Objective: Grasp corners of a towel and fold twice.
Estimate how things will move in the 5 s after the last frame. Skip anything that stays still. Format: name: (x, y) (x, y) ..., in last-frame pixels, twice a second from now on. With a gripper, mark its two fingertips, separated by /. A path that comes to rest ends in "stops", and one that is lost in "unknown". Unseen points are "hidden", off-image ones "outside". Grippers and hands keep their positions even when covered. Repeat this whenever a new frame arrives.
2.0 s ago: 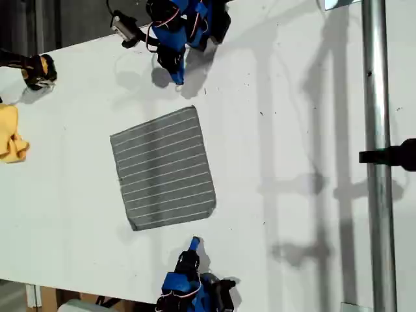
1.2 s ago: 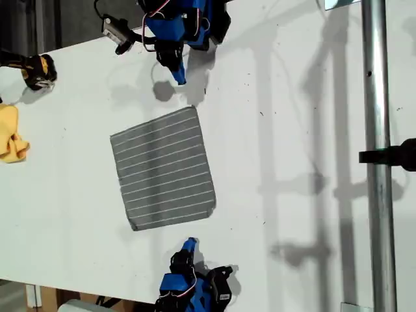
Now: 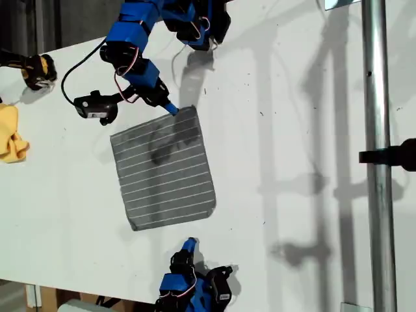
robot's left gripper: (192, 236)/(193, 236) (192, 236)/(193, 236) (192, 236)/(193, 236) (192, 236)/(193, 236) (192, 236)/(192, 236) (192, 236)/(192, 236) (192, 236)/(192, 236) (192, 236)/(192, 236) (190, 235)/(190, 236) (185, 228)/(185, 228) (190, 209)/(190, 209)
robot's right gripper: (165, 103)/(169, 109) (165, 100)/(176, 118) (171, 104)/(182, 121) (177, 105)/(186, 121) (184, 102)/(192, 117) (180, 106)/(189, 121) (183, 106)/(191, 118) (181, 110)/(182, 110) stops

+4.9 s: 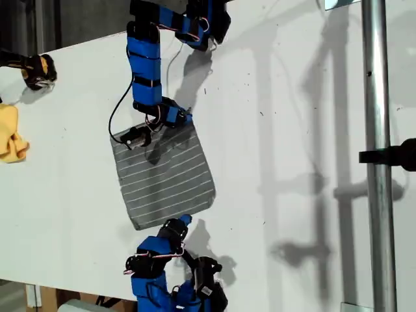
gray striped towel: (163, 169) (163, 169) (163, 169) (163, 169) (163, 169) (164, 167) (165, 166) (167, 163) (165, 165) (159, 169) (146, 173)
robot's left gripper: (190, 212)/(190, 212) (192, 207)/(191, 208) (193, 208)/(179, 221) (201, 205)/(190, 218) (203, 204)/(195, 217) (204, 201)/(203, 203) (204, 200)/(204, 201) (206, 201)/(206, 202) (193, 204)/(193, 204) (166, 210)/(166, 210) (147, 214)/(147, 215)
robot's right gripper: (183, 112)/(183, 112) (183, 112)/(183, 113) (183, 112)/(183, 113) (182, 112)/(182, 112) (182, 111)/(182, 112) (181, 112)/(181, 112) (179, 110)/(179, 110) (180, 105)/(181, 105) (164, 110)/(164, 110) (140, 123)/(140, 123) (116, 126)/(117, 126)

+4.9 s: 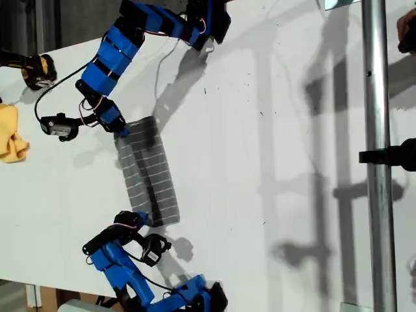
robot's left gripper: (149, 214)/(149, 214) (141, 212)/(141, 212) (149, 215)/(149, 216) (163, 213)/(163, 214) (167, 214)/(163, 221) (156, 224)/(152, 237) (170, 234)/(170, 234) (191, 230)/(191, 230) stops
robot's right gripper: (119, 126)/(119, 127) (108, 126)/(108, 127) (127, 125)/(127, 125) (142, 117)/(142, 118) (145, 109)/(147, 114) (128, 98)/(132, 117) (136, 72)/(135, 90) (149, 66)/(144, 83) (135, 86)/(135, 106) (134, 111)/(136, 129) (140, 122)/(144, 137)

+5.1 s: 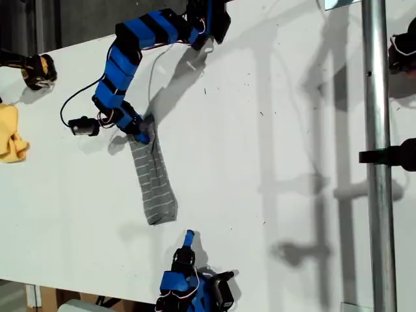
gray striped towel: (152, 170) (150, 142) (148, 118) (145, 123) (141, 127) (145, 140) (147, 146) (148, 150) stops
robot's left gripper: (193, 229)/(193, 229) (193, 229)/(193, 229) (193, 229)/(193, 229) (193, 229)/(193, 229) (193, 229)/(193, 229) (193, 229)/(193, 229) (193, 229)/(193, 229) (193, 229)/(193, 229) (193, 229)/(192, 229) (196, 230)/(196, 231) (202, 236)/(201, 238)
robot's right gripper: (141, 122)/(143, 134) (143, 112)/(143, 112) (141, 68)/(141, 69) (135, 80)/(135, 80) (120, 96)/(120, 96) (134, 130)/(134, 130) (141, 144)/(141, 146) (132, 156)/(134, 173) (94, 127)/(94, 127) (148, 79)/(148, 79) (171, 76)/(171, 76)

